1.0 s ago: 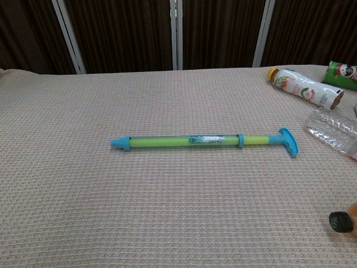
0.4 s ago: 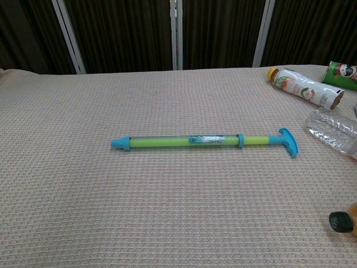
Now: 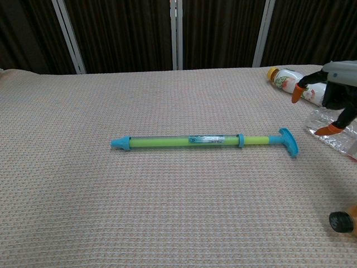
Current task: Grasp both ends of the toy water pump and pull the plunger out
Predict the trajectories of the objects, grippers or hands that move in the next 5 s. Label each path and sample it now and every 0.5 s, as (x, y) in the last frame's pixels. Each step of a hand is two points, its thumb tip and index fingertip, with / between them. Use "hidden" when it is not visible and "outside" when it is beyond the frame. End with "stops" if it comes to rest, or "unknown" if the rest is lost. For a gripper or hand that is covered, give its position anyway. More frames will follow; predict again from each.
green and blue toy water pump: (204, 141) (204, 141) (204, 141) (202, 143) (197, 145) (193, 146) (193, 146) (193, 147) (193, 146) (193, 137) (194, 127)
left robot hand: outside outside outside outside outside (89, 157)/(103, 128) (111, 159)/(123, 136) (121, 161)/(132, 142) (126, 160)/(133, 146) (115, 151)/(120, 138) (87, 144)/(91, 132)
right robot hand: (316, 133)/(294, 102) (273, 136)/(265, 123) (268, 145)/(261, 133) (265, 146)/(262, 138) (260, 148)/(258, 139) (257, 147)/(255, 138) (258, 146)/(256, 137) (257, 147)/(256, 138) (258, 146)/(256, 137) (266, 136)/(265, 127) (289, 124)/(287, 115)

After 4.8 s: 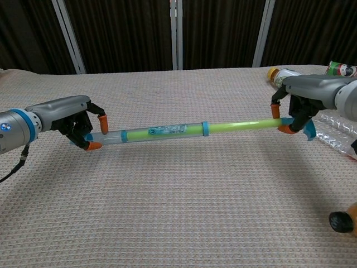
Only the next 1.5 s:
green and blue toy water pump: (193, 130) (196, 123) (190, 122) (177, 143)
left robot hand: (101, 146)/(105, 133) (67, 142)/(70, 131) (50, 139)/(54, 128) (36, 140)/(50, 89)
right robot hand: (278, 128)/(277, 118) (305, 119)/(303, 109) (307, 117)/(306, 107) (312, 125)/(291, 71)

